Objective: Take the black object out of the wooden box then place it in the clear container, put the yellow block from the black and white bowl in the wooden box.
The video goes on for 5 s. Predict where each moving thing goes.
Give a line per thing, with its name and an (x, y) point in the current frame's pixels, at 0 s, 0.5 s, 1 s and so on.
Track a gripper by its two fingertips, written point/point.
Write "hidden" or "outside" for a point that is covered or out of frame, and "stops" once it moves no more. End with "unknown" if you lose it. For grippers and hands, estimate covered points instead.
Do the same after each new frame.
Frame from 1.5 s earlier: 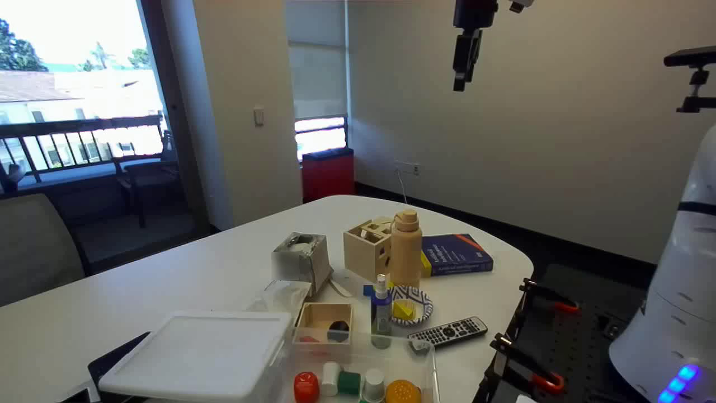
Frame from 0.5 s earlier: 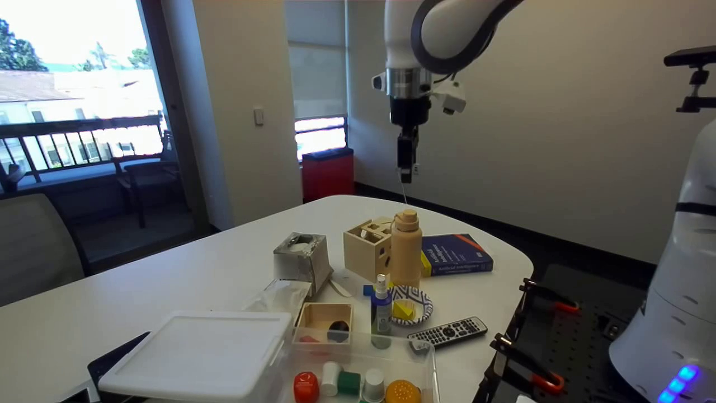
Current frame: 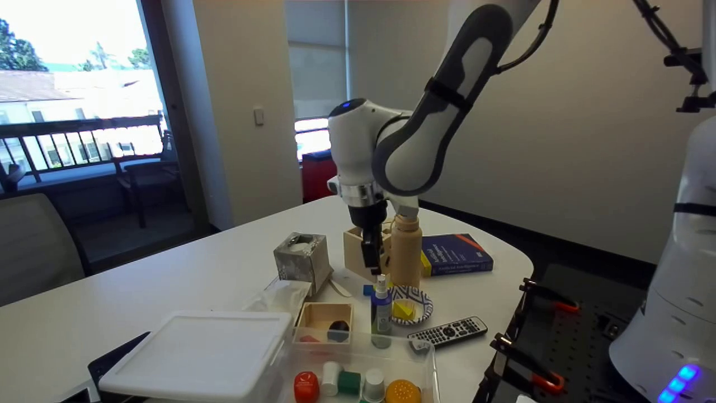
black ball: (339, 331) (339, 331) (339, 331) (338, 331) (337, 331) (337, 330) (336, 330) (329, 322) (320, 301) (327, 330) (341, 364)
gripper: (376, 247)/(375, 273) (343, 289)/(339, 316) (336, 296)/(330, 322) (339, 302)/(334, 328) (343, 309)/(338, 335) (344, 317)/(340, 343) (343, 326)/(341, 338) (334, 316)/(332, 324) (325, 291)/(323, 298) (330, 322)/(331, 329) (345, 353)/(350, 361)

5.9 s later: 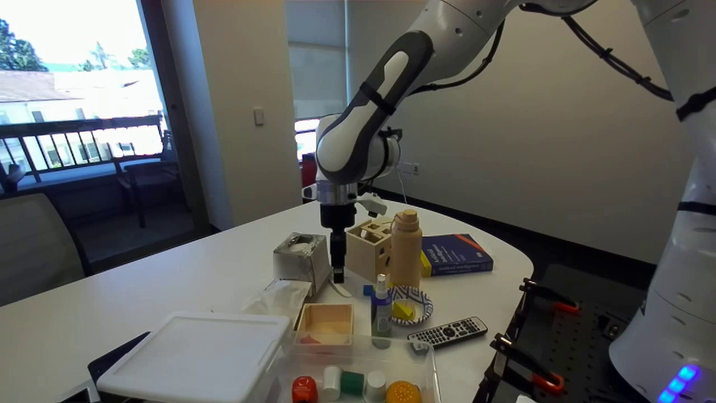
yellow block: (403, 310) (403, 310) (403, 310) (403, 310) (403, 310) (403, 310) (403, 310) (404, 311) (405, 311) (398, 300) (378, 278)
gripper: (338, 268)/(339, 283) (374, 242)/(366, 258) (410, 249)/(391, 263) (423, 264)/(399, 276) (414, 279)/(390, 291) (414, 292)/(391, 304) (414, 300)/(391, 312) (411, 309)/(396, 316) (407, 313)/(402, 316) (399, 299)/(394, 302) (378, 273)/(372, 275)

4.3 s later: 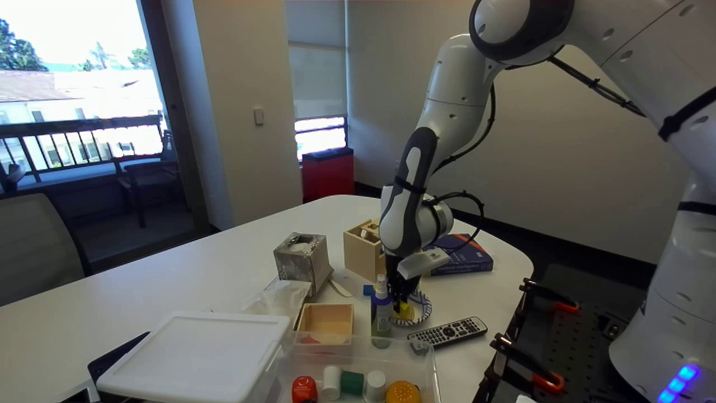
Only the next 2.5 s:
yellow block: (404, 309) (385, 283) (359, 280) (343, 295) hidden hidden
gripper: (403, 308)/(398, 310) (387, 280)/(382, 282) (358, 275)/(352, 278) (342, 291)/(337, 295) (337, 310)/(331, 314) (340, 301)/(324, 316)

